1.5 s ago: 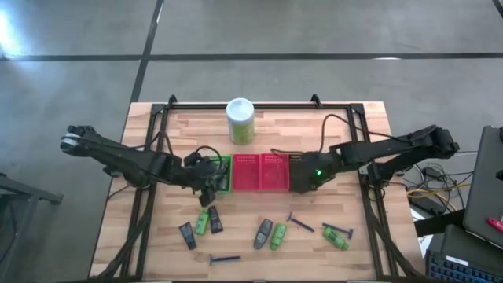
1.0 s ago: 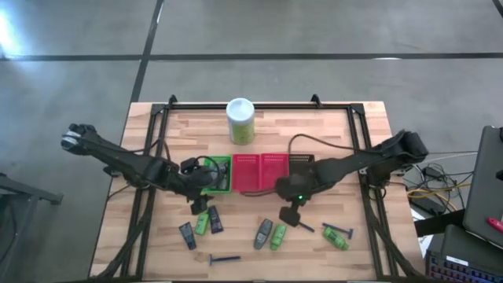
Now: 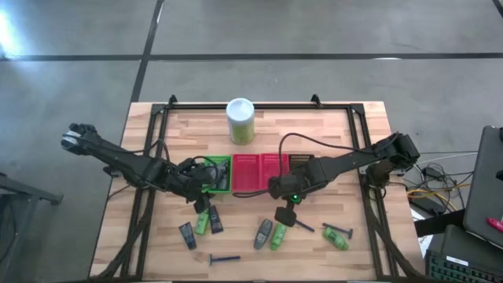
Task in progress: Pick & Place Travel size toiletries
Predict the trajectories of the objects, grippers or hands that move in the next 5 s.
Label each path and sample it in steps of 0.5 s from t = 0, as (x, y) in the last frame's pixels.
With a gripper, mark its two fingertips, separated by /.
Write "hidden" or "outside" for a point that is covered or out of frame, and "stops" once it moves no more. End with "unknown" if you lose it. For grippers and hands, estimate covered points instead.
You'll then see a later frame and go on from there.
gray bottle: (263, 233) (263, 233) (263, 233) (263, 233) (263, 233) (263, 233) (263, 233) (258, 227) (248, 199) (246, 197) (244, 196)
robot's left gripper: (209, 180)/(215, 194) (209, 180)/(215, 194) (201, 184)/(206, 198) (195, 187)/(200, 202) (195, 187)/(200, 202) (196, 186)/(201, 201) (196, 186)/(201, 201) (199, 188)/(204, 203) (221, 183)/(218, 199) (232, 180)/(231, 196) (233, 183)/(231, 199)
robot's right gripper: (278, 217)/(283, 199) (278, 216)/(284, 199) (283, 216)/(275, 197) (276, 227)/(262, 212) (270, 233)/(255, 220) (270, 236)/(256, 223) (267, 234)/(257, 225) (264, 227)/(258, 218) (256, 206)/(254, 195) (252, 205)/(250, 195) (250, 204)/(250, 194)

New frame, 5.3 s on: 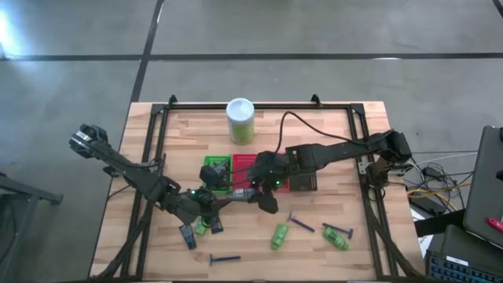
gray bottle: (242, 195) (237, 191) (237, 191) (227, 173) (216, 169) (208, 171) (212, 175) stops
robot's left gripper: (234, 183)/(232, 199) (242, 184)/(240, 198) (243, 184)/(242, 194) (226, 165)/(229, 175) (203, 161)/(211, 165) (203, 169)/(211, 172) (208, 173)/(216, 176) (211, 171)/(222, 179) (205, 163)/(214, 177) stops
robot's right gripper: (249, 200)/(248, 191) (244, 197)/(245, 188) (245, 200)/(245, 189) (259, 184)/(264, 166) (263, 173)/(271, 158) (264, 173)/(273, 158) (264, 173)/(273, 158) (274, 179)/(283, 163) (305, 189)/(312, 174) (336, 222)/(342, 209) (344, 234)/(346, 223)

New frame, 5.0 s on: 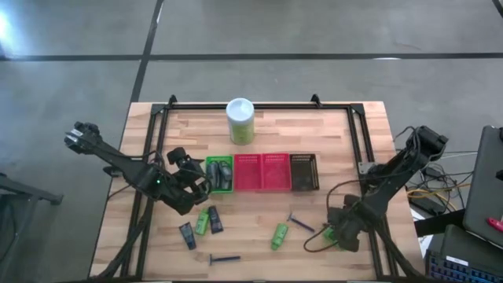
blue razor: (339, 230) (339, 230) (339, 230) (336, 229) hidden hidden hidden hidden (305, 176) stops
robot's left gripper: (204, 160)/(212, 175) (204, 160)/(212, 175) (204, 158)/(212, 173) (204, 158)/(212, 172) (204, 157)/(213, 171) (204, 156)/(213, 171) (204, 157)/(213, 171) (205, 164)/(212, 179) (200, 208)/(197, 224) (211, 237)/(205, 254) (219, 252)/(216, 268)
robot's right gripper: (344, 234)/(346, 223) (341, 233)/(342, 226) (340, 235)/(341, 229) (339, 236)/(340, 235) (309, 184)/(310, 184) (306, 176)/(307, 176) (300, 177)/(303, 176) (293, 168)/(302, 165) (296, 174)/(308, 168) (297, 178)/(308, 172) (302, 179)/(313, 171)

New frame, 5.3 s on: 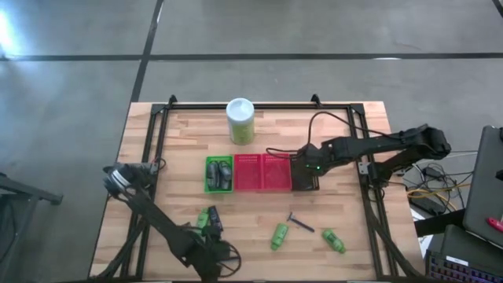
blue razor: (224, 259) (224, 259) (224, 256) (229, 239) (255, 200) (268, 182) (270, 182) (271, 181) (272, 180) (274, 179) (285, 172)
robot's left gripper: (222, 250)/(222, 267) (223, 256)/(223, 266) (224, 259)/(224, 261) (229, 237)/(229, 238) (254, 197)/(254, 199) (267, 180)/(267, 181) (269, 180)/(270, 181) (269, 180)/(269, 182) (269, 180)/(269, 182) (267, 178)/(268, 182) (261, 164)/(267, 181)
robot's right gripper: (301, 177)/(313, 168) (302, 176)/(312, 167) (303, 178)/(311, 169) (296, 186)/(296, 175) (291, 192)/(289, 177) (286, 191)/(284, 173) (277, 186)/(276, 172) (276, 183)/(276, 174) (276, 180)/(276, 177) (277, 179)/(277, 178) (292, 175)/(292, 173)

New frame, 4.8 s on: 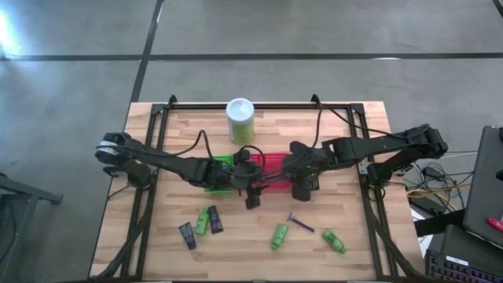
blue razor: (275, 178) (300, 163) (307, 161) (301, 168) (299, 170) (299, 171) stops
robot's left gripper: (265, 171)/(269, 185) (256, 165)/(263, 182) (252, 174)/(259, 191) (249, 178)/(257, 194) (248, 179)/(255, 196) (247, 178)/(255, 194) (246, 178)/(255, 194) (246, 178)/(255, 194) (241, 183)/(247, 201) (230, 183)/(236, 201) (220, 182)/(225, 200)
robot's right gripper: (282, 177)/(282, 176) (319, 173)/(319, 172) (315, 170)/(316, 169) (306, 166)/(309, 164) (307, 164)/(312, 159) (303, 144)/(305, 142) (304, 154)/(304, 154) (302, 154)/(302, 154) (314, 193)/(315, 188) (302, 219)/(306, 209) (294, 229)/(296, 217)

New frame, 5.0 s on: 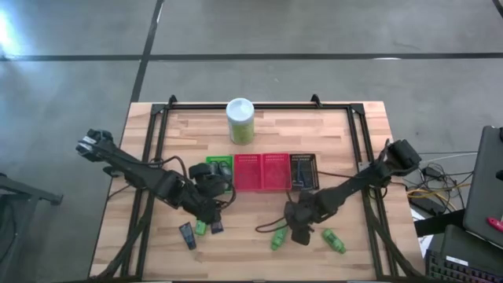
blue razor: (300, 223) (302, 223) (302, 222) hidden hidden (303, 176) stops
green bottle: (333, 241) (333, 241) (333, 241) (333, 241) (333, 241) (333, 241) (333, 241) hidden (333, 241) (327, 235) (315, 224)
robot's left gripper: (220, 182)/(226, 201) (217, 180)/(221, 198) (201, 166)/(206, 184) (198, 165)/(202, 182) (197, 163)/(200, 181) (196, 163)/(200, 181) (196, 163)/(200, 181) (197, 165)/(199, 183) (198, 164)/(202, 181) (203, 167)/(208, 183) (204, 168)/(209, 184)
robot's right gripper: (294, 229)/(296, 217) (295, 225)/(297, 219) (297, 221)/(297, 220) (301, 178)/(302, 178) (301, 169)/(302, 169) (299, 166)/(307, 165) (306, 207)/(315, 198) (332, 240)/(343, 233) (328, 249)/(342, 237) (328, 250)/(338, 238) (334, 242)/(338, 237)

